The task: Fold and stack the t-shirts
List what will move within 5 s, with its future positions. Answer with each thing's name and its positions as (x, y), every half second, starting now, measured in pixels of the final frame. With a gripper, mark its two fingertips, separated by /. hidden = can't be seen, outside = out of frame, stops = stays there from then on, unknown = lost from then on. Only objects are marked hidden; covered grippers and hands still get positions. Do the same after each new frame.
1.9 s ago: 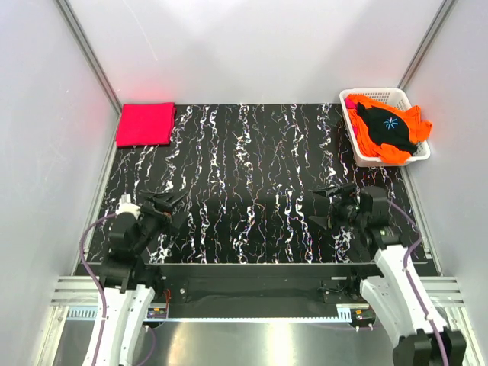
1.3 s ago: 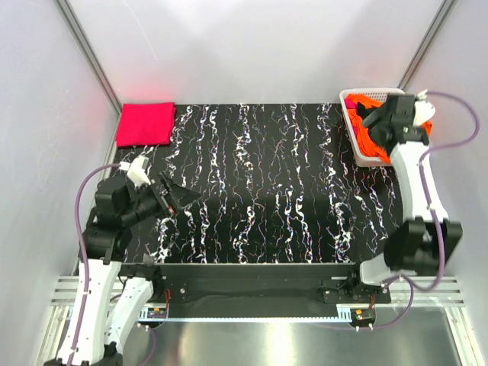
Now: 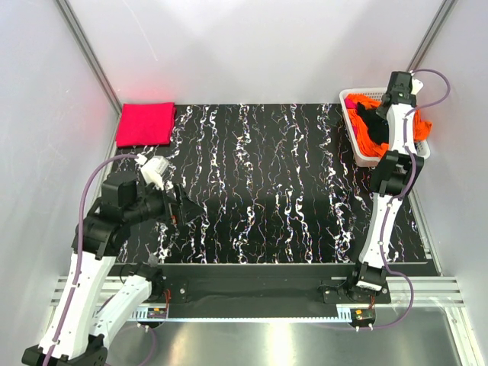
black t-shirt: (384, 127) (404, 93) (416, 82) (353, 127) (275, 196) (255, 217) (255, 217) (254, 192) (252, 148) (241, 188) (236, 214)
crumpled pink t-shirt: (369, 120) (374, 110) (362, 113) (354, 117) (355, 117) (355, 117) (355, 117) (355, 117) hidden (355, 117) (355, 117)
orange t-shirt: (387, 129) (379, 120) (373, 120) stops
left gripper: (204, 211)/(197, 217) (203, 206)/(196, 211) (199, 203)/(193, 208) (198, 196)/(191, 201) (204, 197)/(196, 203) (207, 219)/(194, 226) (209, 238)/(200, 243) (199, 201)/(195, 204) (179, 165)/(175, 168) (182, 193)/(167, 201) (197, 192)/(175, 200)
right gripper: (377, 112)/(383, 118) (414, 58)/(418, 62) outside (315, 81)/(318, 85) (281, 176)/(295, 185) (271, 193)/(291, 203) (277, 186)/(291, 192) (286, 159)/(293, 161) (315, 137)/(319, 139) (311, 191)/(327, 199) (299, 203)/(314, 209)

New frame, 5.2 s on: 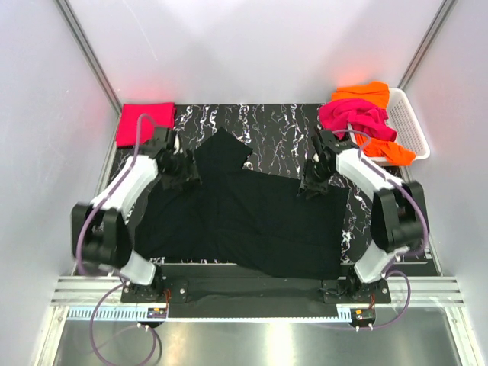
black t-shirt: (236, 214) (240, 206) (245, 190) (250, 175) (250, 175) (250, 175) (252, 175) (251, 178) (248, 182) (246, 186) (246, 188)
left gripper: (202, 183)/(180, 190) (208, 167)/(191, 173) (212, 149)/(197, 156) (216, 143)/(201, 151) (219, 153)/(206, 156) (215, 164)/(208, 165) (204, 193)/(199, 195) (198, 224)/(193, 227) (194, 246)/(190, 250) (189, 228)/(178, 234) (195, 168)/(180, 171)
right gripper: (297, 195)/(309, 198) (298, 177)/(304, 178) (302, 152)/(309, 156) (302, 140)/(314, 148) (283, 156)/(302, 164) (283, 167)/(302, 175) (286, 175)/(305, 184) (290, 187)/(309, 196) (294, 197)/(313, 206) (298, 176)/(317, 186) (312, 156)/(322, 161)

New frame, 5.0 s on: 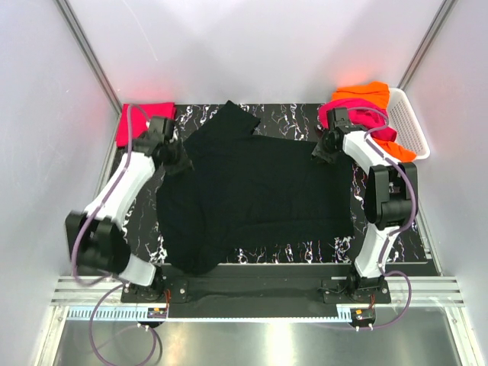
left gripper: (194, 169)/(179, 173) (206, 144)/(195, 148) (202, 135)/(195, 138) (199, 129)/(191, 135) (198, 164)/(186, 170) (202, 214)/(190, 219) (207, 234)/(197, 239) (212, 242)/(204, 246) (204, 228)/(192, 234) (196, 209)/(183, 217) (200, 198)/(189, 205)
right gripper: (312, 157)/(323, 162) (313, 142)/(322, 148) (308, 136)/(317, 143) (304, 135)/(314, 142) (273, 164)/(286, 169) (237, 205)/(248, 207) (230, 221)/(238, 224) (233, 225)/(242, 228) (223, 225)/(233, 227) (272, 210)/(281, 214) (318, 210)/(327, 213)

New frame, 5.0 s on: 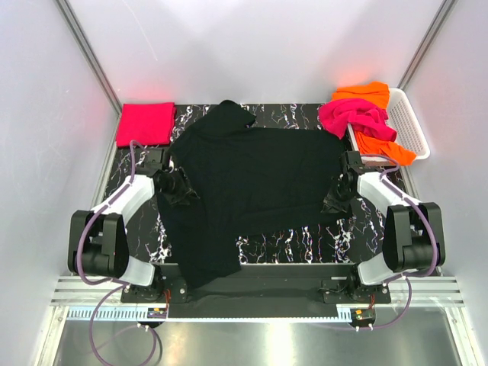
left gripper: (200, 197)/(189, 204) (200, 190)/(189, 196) (203, 185)/(193, 191) (209, 181)/(199, 186) (222, 172)/(212, 176) (259, 173)/(250, 176) (292, 179)/(282, 180) (286, 177)/(276, 179) (282, 175)/(273, 177) (261, 173)/(252, 176) (204, 172)/(195, 175)
right gripper: (322, 210)/(330, 213) (321, 218)/(329, 221) (322, 205)/(331, 209) (320, 186)/(327, 189) (323, 182)/(330, 185) (321, 193)/(328, 196) (317, 209)/(323, 211) (321, 219)/(327, 222) (325, 217)/(332, 219) (323, 199)/(333, 202) (313, 163)/(326, 171)

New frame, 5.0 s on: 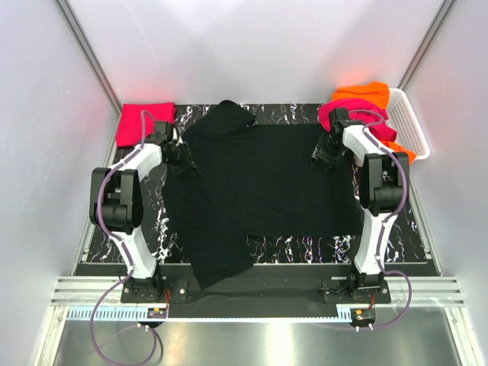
left gripper: (201, 172)/(191, 175) (190, 172)/(182, 177) (179, 172)/(171, 178) (172, 183)/(163, 188) (170, 181)/(161, 187) (190, 208)/(178, 215) (195, 242)/(182, 250) (191, 242)/(179, 252) (190, 242)/(179, 252) (192, 239)/(183, 248) (193, 234)/(188, 242)
right gripper: (313, 161)/(326, 169) (308, 141)/(323, 149) (306, 136)/(320, 142) (305, 135)/(319, 141) (299, 136)/(316, 142) (293, 155)/(319, 164) (296, 183)/(321, 189) (299, 186)/(324, 192) (299, 187)/(324, 194) (301, 186)/(326, 194) (313, 195)/(335, 207)

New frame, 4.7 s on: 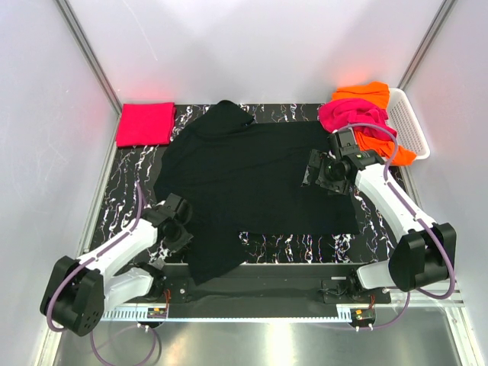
black t-shirt: (247, 183) (248, 182) (250, 181) (251, 180) (252, 180) (252, 182) (253, 177) (253, 170) (252, 164) stops
left gripper: (193, 237)/(186, 245) (193, 232)/(190, 239) (199, 226)/(195, 230) (200, 222)/(196, 225) (197, 222)/(193, 226) (190, 228)/(186, 230) (185, 218)/(181, 221) (184, 200)/(180, 203) (184, 180)/(181, 183) (184, 172)/(180, 175) (184, 170)/(181, 173)
right gripper: (302, 185)/(328, 194) (323, 203)/(341, 217) (344, 217)/(354, 229) (351, 225)/(357, 233) (351, 228)/(356, 233) (353, 231)/(357, 235) (356, 221)/(359, 224) (356, 203)/(359, 206) (354, 185)/(357, 188) (350, 179)/(353, 182) (350, 176)/(353, 179)

